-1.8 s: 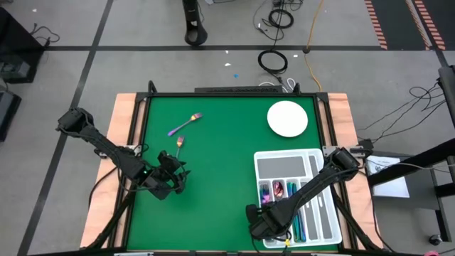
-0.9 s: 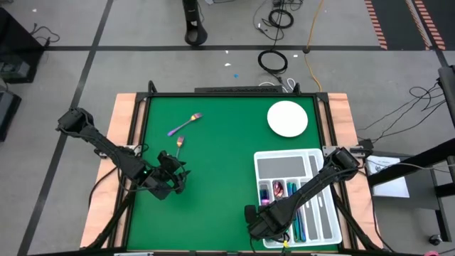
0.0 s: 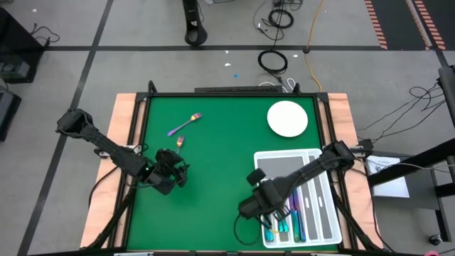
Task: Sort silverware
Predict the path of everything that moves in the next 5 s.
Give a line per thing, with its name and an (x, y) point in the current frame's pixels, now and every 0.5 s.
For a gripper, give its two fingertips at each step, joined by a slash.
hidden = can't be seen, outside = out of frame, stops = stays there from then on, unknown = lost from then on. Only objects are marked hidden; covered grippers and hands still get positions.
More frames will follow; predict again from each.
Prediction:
iridescent fork with blue handle: (177, 156) (177, 156) (177, 156) (177, 156) (180, 155) (184, 155) (210, 150) (214, 161) (221, 168) (228, 176) (230, 176)
robot's left gripper: (184, 159)/(190, 165) (175, 151)/(182, 155) (173, 147)/(180, 151) (175, 147)/(182, 151) (180, 147)/(184, 150) (189, 149)/(189, 150) (215, 149)/(215, 149) (218, 157)/(218, 157) (222, 168)/(222, 169) (233, 174)/(233, 175) (233, 175)/(233, 176)
robot's right gripper: (268, 196)/(266, 193) (243, 179)/(242, 176) (226, 169)/(226, 166) (229, 170)/(229, 167) (230, 171)/(229, 168) (230, 171)/(230, 168) (231, 174)/(231, 171) (226, 176)/(226, 173) (223, 180)/(222, 172) (223, 181)/(222, 170) (223, 179)/(223, 175)

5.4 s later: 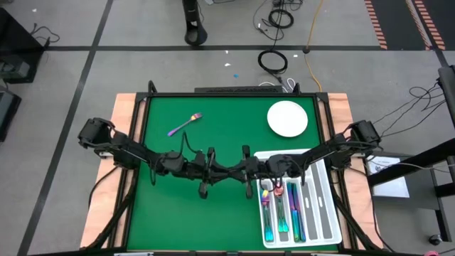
iridescent fork with blue handle: (231, 176) (234, 174) (238, 175) (248, 184) (257, 194) (265, 203) (266, 209) stops
robot's left gripper: (233, 170)/(233, 173) (225, 161)/(225, 169) (208, 160)/(210, 167) (205, 159)/(207, 166) stops
robot's right gripper: (223, 175)/(223, 175) (224, 175)/(224, 175) (234, 174)/(234, 174) (244, 187)/(244, 187) (256, 195)/(256, 195) (263, 211)/(263, 211) (265, 214)/(265, 214) (265, 214)/(265, 214) (264, 214)/(265, 214) (263, 215)/(266, 213) (261, 211)/(264, 210)

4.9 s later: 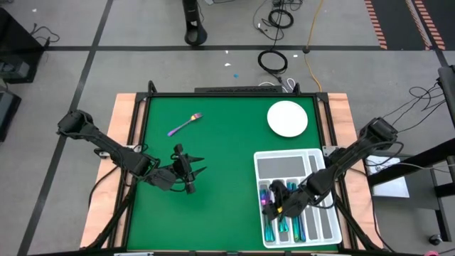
iridescent fork with purple handle: (185, 124) (185, 124) (185, 124) (185, 124) (185, 124) (184, 124) (191, 126) (204, 139) (213, 170) (218, 197) (227, 206)
robot's left gripper: (205, 159)/(207, 167) (198, 152)/(201, 159) (189, 124)/(192, 130) (184, 118)/(187, 122) (184, 121)/(187, 125) (184, 123)/(186, 126) (188, 125)/(188, 125) (206, 134)/(206, 134) (213, 172)/(213, 173) (216, 201)/(216, 202) (225, 213)/(224, 214)
robot's right gripper: (262, 213)/(265, 211) (255, 195)/(257, 192) (250, 173)/(253, 168) (250, 173)/(252, 168) (250, 172)/(252, 167) (250, 172)/(252, 167) (250, 174)/(252, 169) (250, 177)/(252, 172) (243, 190)/(244, 185) (243, 200)/(242, 194) (243, 211)/(239, 200)

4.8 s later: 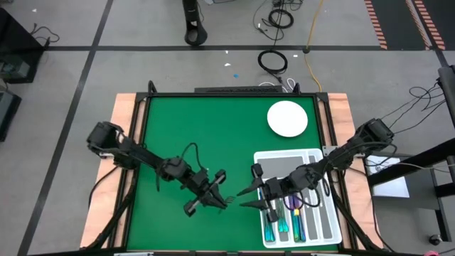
iridescent fork with purple handle: (226, 205) (227, 208) (237, 211) (242, 210) (242, 210) (242, 210) (242, 209) (243, 208) (252, 203) (265, 197) (269, 210)
robot's left gripper: (226, 207)/(225, 208) (226, 213)/(225, 214) (237, 214)/(236, 215) (243, 211)/(243, 212) (243, 212)/(242, 213) (241, 212)/(240, 213) (240, 213)/(240, 214) (239, 207)/(232, 212) (228, 182)/(225, 190) (215, 189)/(213, 198) (211, 196)/(209, 205)
robot's right gripper: (240, 204)/(237, 195) (245, 214)/(239, 200) (244, 211)/(238, 198) (245, 213)/(239, 200) (244, 214)/(239, 201) (246, 216)/(240, 203) (242, 208)/(242, 207) (241, 207)/(241, 207) (247, 202)/(247, 202) (258, 192)/(258, 192) (264, 199)/(264, 199)

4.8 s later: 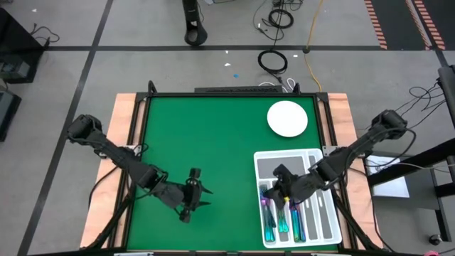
iridescent fork with purple handle: (269, 206) (268, 215) (268, 220) stops
robot's left gripper: (213, 193)/(211, 202) (211, 198)/(208, 207) (211, 198)/(208, 207) (211, 198)/(208, 207) (211, 198)/(208, 207) (211, 197)/(209, 206) (210, 190)/(209, 200) (205, 182)/(204, 192) (212, 152)/(210, 162) (192, 132)/(191, 141) (176, 140)/(175, 148)
robot's right gripper: (262, 196)/(262, 196) (264, 203)/(264, 203) (264, 206)/(264, 206) (265, 205)/(266, 205) (264, 205)/(267, 204) (261, 197)/(264, 196) (257, 181)/(258, 176) (252, 172)/(252, 165) (246, 155)/(246, 149) (265, 134)/(265, 128) (268, 147)/(268, 142)

